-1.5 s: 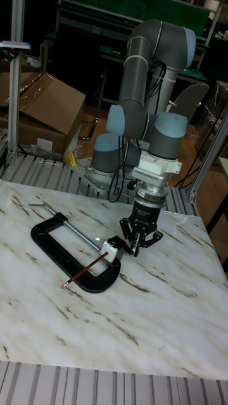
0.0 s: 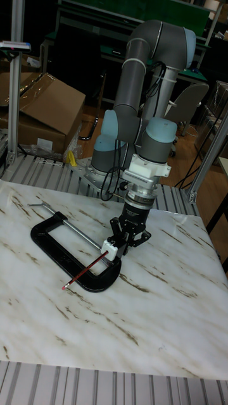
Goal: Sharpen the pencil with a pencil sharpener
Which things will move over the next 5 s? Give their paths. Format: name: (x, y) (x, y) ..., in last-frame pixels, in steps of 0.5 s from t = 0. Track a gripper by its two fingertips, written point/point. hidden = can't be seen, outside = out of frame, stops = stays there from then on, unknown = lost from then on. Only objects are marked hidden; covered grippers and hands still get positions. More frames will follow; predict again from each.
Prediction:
robot gripper: (120, 253)/(125, 254) (120, 253)/(125, 255) (120, 252)/(125, 254) (120, 252)/(125, 254) (120, 252)/(124, 254) (119, 252)/(124, 253) (119, 252)/(124, 253) (119, 252)/(124, 254) (119, 250)/(124, 252) (120, 243)/(124, 245) (121, 236)/(124, 237)

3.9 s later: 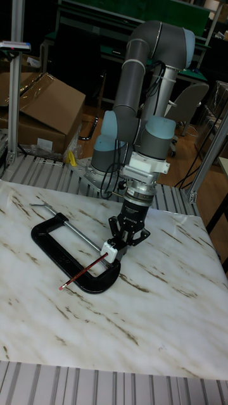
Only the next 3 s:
robot gripper: (119, 252)/(124, 254) (120, 245)/(124, 246) (121, 237)/(124, 239) (121, 230)/(124, 231) (121, 228)/(124, 229) (120, 226)/(123, 227) (120, 225)/(123, 226)

